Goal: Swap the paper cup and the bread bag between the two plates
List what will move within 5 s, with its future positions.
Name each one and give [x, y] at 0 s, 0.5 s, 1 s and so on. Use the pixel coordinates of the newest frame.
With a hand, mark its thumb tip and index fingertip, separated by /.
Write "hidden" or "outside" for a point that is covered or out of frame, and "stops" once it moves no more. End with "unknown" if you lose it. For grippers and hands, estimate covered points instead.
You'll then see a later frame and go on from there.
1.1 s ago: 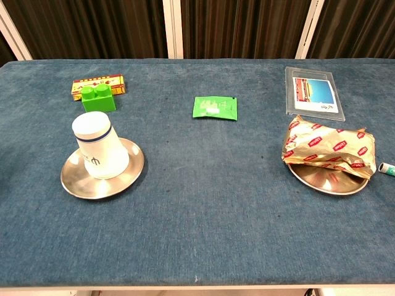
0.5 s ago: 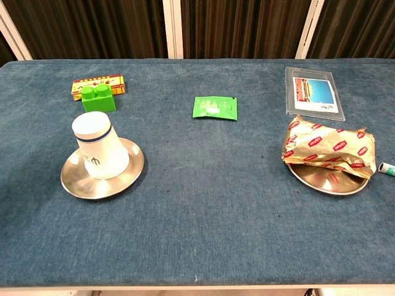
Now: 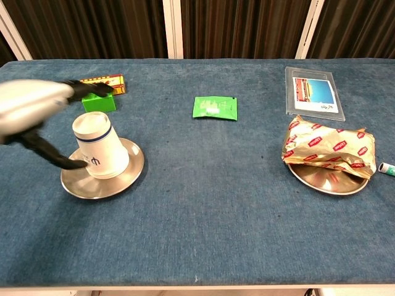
white paper cup: [101, 146] [101, 143] [116, 124] [176, 101] [199, 117] [197, 120] stops
gold bread bag with red logos: [329, 148] [329, 148] [329, 148] [329, 148] [329, 148] [329, 148] [336, 154] [339, 152] [253, 165] [223, 182] [225, 181]
round steel plate: [328, 165] [328, 165] [328, 165] [328, 165] [328, 165] [328, 165] [335, 167] [344, 178] stops
left robot hand: [86, 164]/[112, 90] [106, 159]/[120, 116] [123, 138]/[128, 107] [185, 116]/[188, 82] [213, 139]/[217, 88] [154, 116]/[177, 27] [12, 120]/[25, 40] outside outside outside outside
right robot hand: outside outside outside outside outside outside [318, 176]/[294, 137] [304, 158]/[292, 126] [225, 175]/[208, 139] [212, 185]/[174, 130] [220, 153]/[176, 83]

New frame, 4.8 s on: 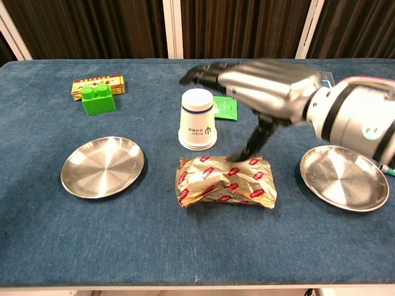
white paper cup: [197, 120] [197, 120] [202, 116] [284, 102] [354, 144] [349, 158] stops
gold bread bag with red logos: [225, 181] [225, 181] [225, 181] [225, 181] [225, 181] [225, 181] [225, 181] [225, 181] [227, 178] [228, 166] [116, 115]
left robot hand: outside outside outside outside outside outside [66, 190]/[112, 90] [167, 209]/[200, 130] [210, 202]/[223, 151] [220, 179]/[222, 144] [112, 128]/[112, 93]
right robot hand: [229, 159]/[181, 82] [206, 143]/[168, 84] [199, 134]/[180, 99] [280, 123]/[263, 89] [352, 164]/[332, 132] [358, 190]/[312, 121] outside outside outside outside outside

